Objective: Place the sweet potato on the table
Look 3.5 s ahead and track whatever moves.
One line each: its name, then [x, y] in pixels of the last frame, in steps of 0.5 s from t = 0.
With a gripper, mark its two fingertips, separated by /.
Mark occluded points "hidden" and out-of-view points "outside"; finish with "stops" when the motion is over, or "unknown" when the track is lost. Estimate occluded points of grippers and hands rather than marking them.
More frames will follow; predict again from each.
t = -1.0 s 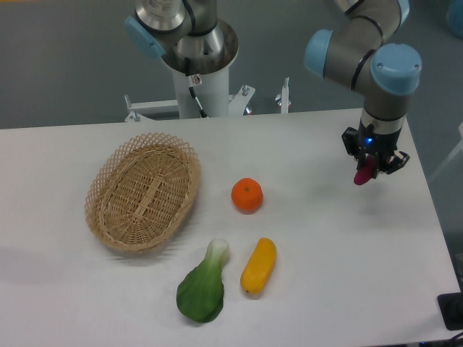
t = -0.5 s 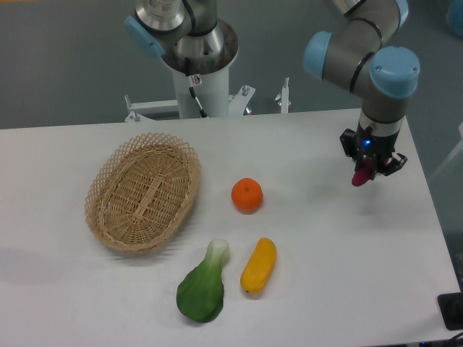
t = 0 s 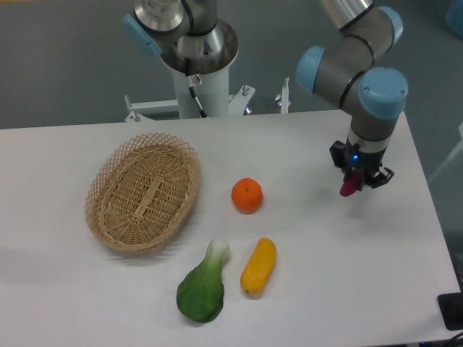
purple sweet potato: [354, 179] [333, 207] [327, 226] [328, 235] stops
gripper: [356, 183]/[354, 181] [333, 211]/[331, 210] [332, 234]/[322, 228] [353, 242]/[317, 223] [376, 231]/[338, 214] [399, 200]/[362, 180] [415, 181]/[379, 160] [418, 177]/[383, 155]

